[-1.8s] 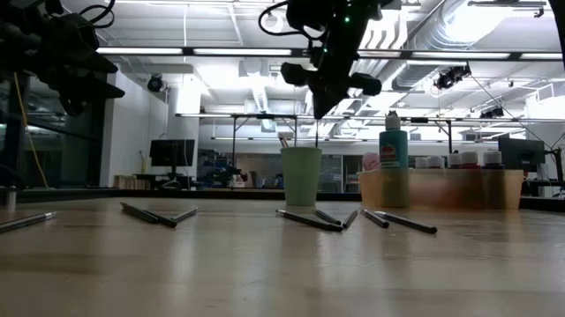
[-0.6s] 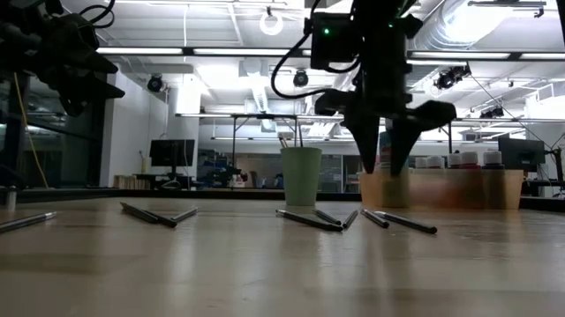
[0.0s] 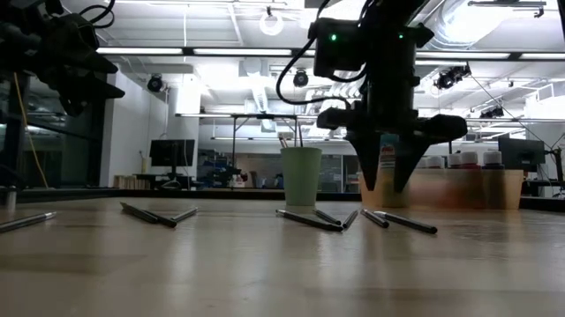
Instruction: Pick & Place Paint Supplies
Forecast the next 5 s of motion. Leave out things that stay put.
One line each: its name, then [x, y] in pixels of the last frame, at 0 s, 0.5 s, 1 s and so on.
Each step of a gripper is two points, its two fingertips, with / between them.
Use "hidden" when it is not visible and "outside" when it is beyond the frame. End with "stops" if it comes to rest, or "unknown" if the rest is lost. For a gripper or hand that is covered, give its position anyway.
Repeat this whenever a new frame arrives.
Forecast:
black paintbrush with silver ferrule: [406, 222] [408, 222] [416, 221] [428, 214] [415, 195] [350, 137] [275, 85] [300, 100] [299, 123] [298, 146] [298, 168]
robot's right gripper: [374, 192]/[398, 193] [373, 218]/[397, 219] [380, 219]/[391, 219] [381, 219]/[381, 219] [366, 188]/[366, 188] [324, 121]/[324, 121] [277, 49]/[277, 49] [299, 61]/[300, 61] [293, 98]/[293, 98] [293, 106]/[301, 108] [300, 114]/[317, 124]

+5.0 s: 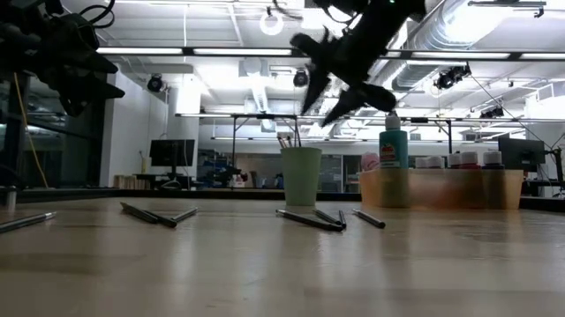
black paintbrush with silver ferrule: [369, 218] [369, 218] [369, 218] [369, 218] [369, 218] [385, 218] [380, 193] [320, 142] [314, 137] [308, 132] [298, 160]
robot's right gripper: [300, 114]/[317, 124] [338, 163]/[360, 170] [345, 194]/[371, 199] [346, 212]/[370, 215] [354, 215]/[371, 217] [361, 222]/[370, 223] [365, 219]/[365, 219] [299, 104]/[299, 104] [298, 64]/[298, 64] [310, 87]/[310, 87] [296, 111]/[303, 113]

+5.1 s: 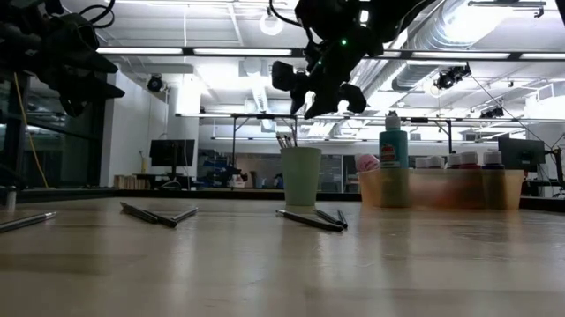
slim black paintbrush: [342, 219] [342, 219] [342, 219] [342, 219] [342, 219] [344, 219] [382, 217] [307, 155] [289, 95] [305, 117] [299, 155]
robot's right gripper: [293, 113]/[304, 116] [305, 138]/[326, 148] [324, 174]/[348, 181] [327, 193]/[352, 198] [326, 218]/[352, 221] [346, 226]/[353, 227] [350, 225]/[351, 225] [301, 123]/[301, 123] [291, 46]/[291, 46] [307, 78]/[307, 78] [296, 117]/[296, 117]

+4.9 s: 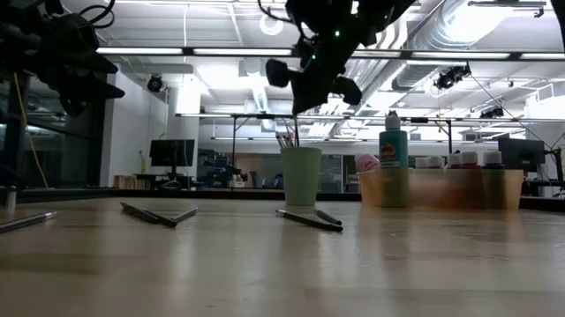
slim black paintbrush: [328, 217] [328, 217] [328, 217] [328, 217] [328, 217] [328, 217] [328, 217] [328, 217] [332, 216] [313, 186] [300, 118]
robot's right gripper: [295, 111]/[295, 111] [290, 124]/[298, 125] [278, 90]/[301, 100] [306, 118]/[335, 133] [283, 163]/[320, 175] [295, 207]/[332, 210] [305, 214]/[335, 216] [317, 225]/[331, 225] [320, 225]/[321, 225] [292, 186]/[292, 186] [282, 92]/[282, 92]

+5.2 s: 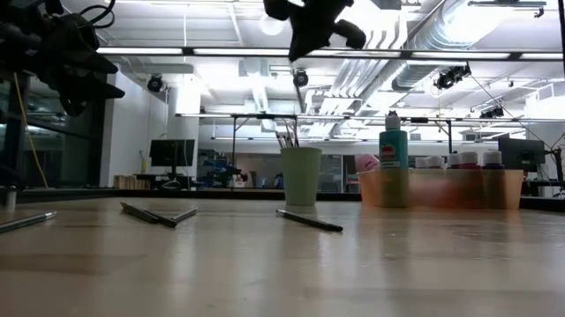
slim black paintbrush: [298, 89] [304, 122] [300, 149] [298, 163] [298, 168] hidden hidden hidden hidden hidden hidden
thin black paintbrush: [307, 218] [307, 218] [307, 218] [307, 218] [307, 218] [307, 218] [307, 218] [307, 218] [313, 218] [320, 218] [321, 200]
robot's right gripper: [290, 62]/[290, 62] [298, 86]/[298, 86] [296, 109]/[298, 109] [283, 95]/[300, 98] [258, 97]/[279, 110] [245, 137]/[269, 146] [258, 176]/[284, 180] [265, 202]/[291, 202] [273, 213]/[293, 212] [283, 222]/[286, 222] [277, 187]/[277, 187]

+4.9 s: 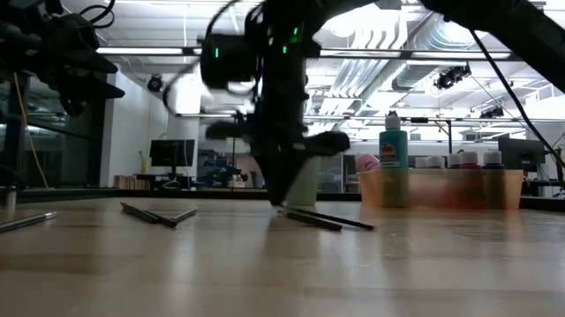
thin black paintbrush: [326, 217] [302, 130] [297, 90] [305, 109] [298, 134] [296, 148] [297, 155] [298, 163] stops
robot's right gripper: [282, 208]/[282, 208] [275, 94]/[275, 94] [304, 41]/[304, 41] [297, 75]/[297, 75] [300, 103]/[300, 103] [291, 98]/[304, 102] [276, 58]/[293, 67] [262, 50]/[283, 69] [214, 48]/[240, 77] [219, 105]/[244, 125] [229, 131]/[248, 141]

